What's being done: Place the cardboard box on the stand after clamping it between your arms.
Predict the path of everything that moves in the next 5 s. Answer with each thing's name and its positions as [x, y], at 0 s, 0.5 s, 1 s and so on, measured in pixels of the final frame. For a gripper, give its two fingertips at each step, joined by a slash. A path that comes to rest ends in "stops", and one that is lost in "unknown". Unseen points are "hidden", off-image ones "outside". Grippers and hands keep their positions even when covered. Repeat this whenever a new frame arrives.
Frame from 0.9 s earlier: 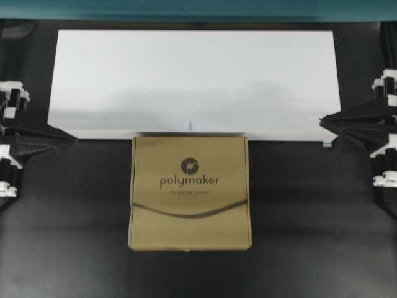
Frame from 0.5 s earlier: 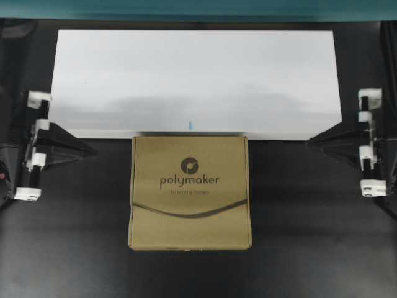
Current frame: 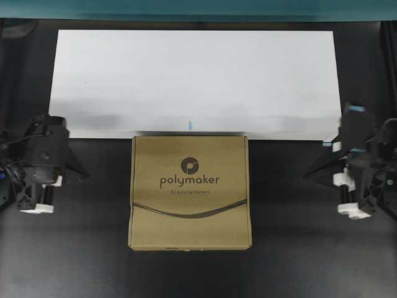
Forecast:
brown cardboard box: [190, 193] [190, 193] [190, 193] [190, 193] [189, 194] [187, 194] [189, 174] [192, 154] [195, 134] [196, 111] [197, 88]
robot's left gripper: [97, 172]/[96, 178] [109, 170]/[108, 209] [127, 177]/[126, 215] [143, 180]/[142, 218] [145, 182]/[143, 219] [144, 180]/[143, 219] [140, 154]/[141, 195] [145, 140]/[146, 181] [152, 115]/[153, 155] [152, 82]/[156, 121] [157, 53]/[162, 90]
robot's right gripper: [299, 184]/[299, 178] [283, 221]/[282, 181] [251, 224]/[250, 186] [242, 221]/[240, 183] [236, 222]/[234, 183] [234, 221]/[232, 182] [244, 208]/[242, 164] [242, 193]/[241, 148] [241, 166]/[240, 123] [235, 135]/[235, 94] [239, 117]/[240, 79]

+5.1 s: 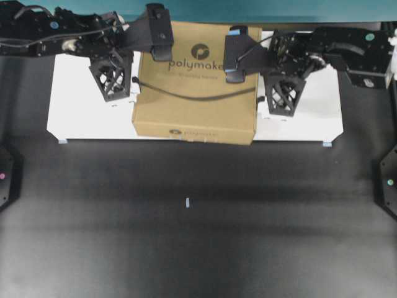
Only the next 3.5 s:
robot's left gripper: [155, 50]/[161, 86] [143, 43]/[151, 78] [135, 45]/[145, 80] [107, 42]/[119, 78] [64, 60]/[75, 101] [36, 84]/[40, 127] [36, 87]/[39, 130] [36, 89]/[39, 131]
robot's right gripper: [238, 114]/[240, 76] [236, 100]/[237, 61] [249, 93]/[253, 55] [272, 86]/[281, 46] [298, 122]/[307, 78] [346, 159]/[343, 111] [354, 159]/[351, 112] [355, 159]/[352, 112]

